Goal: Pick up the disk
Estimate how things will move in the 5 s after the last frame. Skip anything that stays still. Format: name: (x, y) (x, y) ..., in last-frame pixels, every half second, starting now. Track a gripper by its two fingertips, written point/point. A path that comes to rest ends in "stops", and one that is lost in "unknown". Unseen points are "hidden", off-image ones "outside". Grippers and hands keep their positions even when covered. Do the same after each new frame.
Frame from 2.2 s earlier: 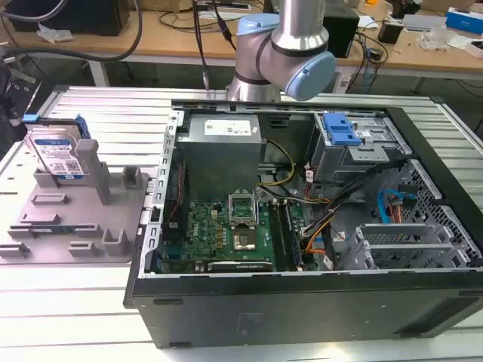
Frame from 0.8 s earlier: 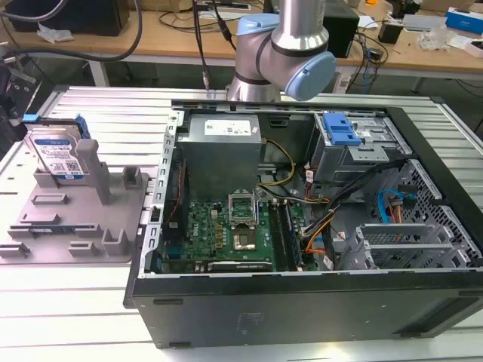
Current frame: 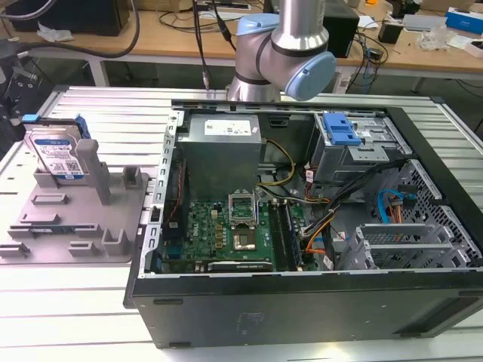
robot gripper: (21, 137)/(1, 127) (20, 137)/(1, 130) (20, 137)/(0, 133) (19, 137)/(0, 136) (20, 138)/(0, 140) (29, 134)/(0, 146) (33, 133)/(1, 150) (32, 133)/(1, 152) (33, 133)/(7, 153) (35, 133)/(12, 154) (37, 133)/(16, 155)

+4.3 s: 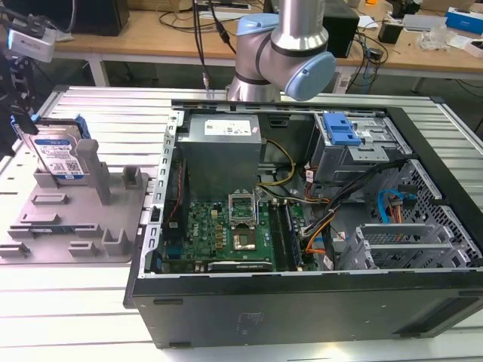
robot gripper: (34, 133)/(10, 154) (36, 133)/(14, 155) (38, 134)/(19, 155) (40, 134)/(24, 156) (41, 134)/(26, 156) (42, 131)/(27, 152) (41, 125)/(28, 146) (39, 117)/(25, 137) (36, 111)/(23, 131) stops

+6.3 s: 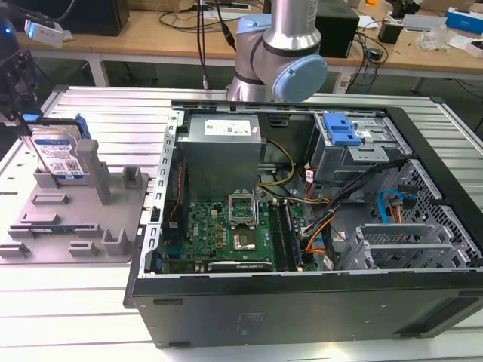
robot gripper: (38, 116)/(25, 135) (40, 118)/(27, 137) (40, 119)/(27, 138) (41, 120)/(28, 139) (42, 122)/(29, 140) (42, 123)/(30, 142) (43, 124)/(31, 143) (44, 125)/(31, 144) (44, 125)/(32, 144) (41, 128)/(34, 143) (40, 130)/(35, 142)

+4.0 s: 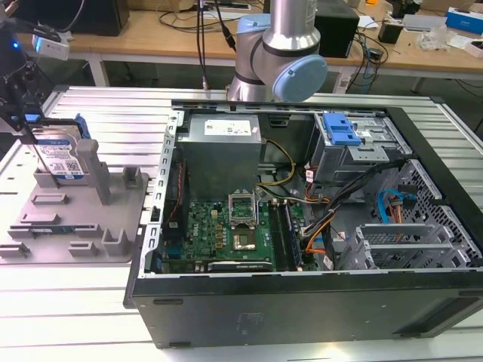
hard disk in blue caddy: (59, 150) (59, 150) (59, 150) (59, 150) (59, 150) (55, 142) (50, 132) (44, 119) (36, 101) (28, 84) (22, 70)
robot gripper: (44, 125)/(32, 144) (41, 128)/(34, 143) (40, 130)/(35, 142) (40, 130)/(35, 142) (40, 130)/(35, 142) (35, 121)/(29, 132) (28, 109)/(22, 120) (19, 94)/(13, 105) (8, 73)/(4, 84) outside outside

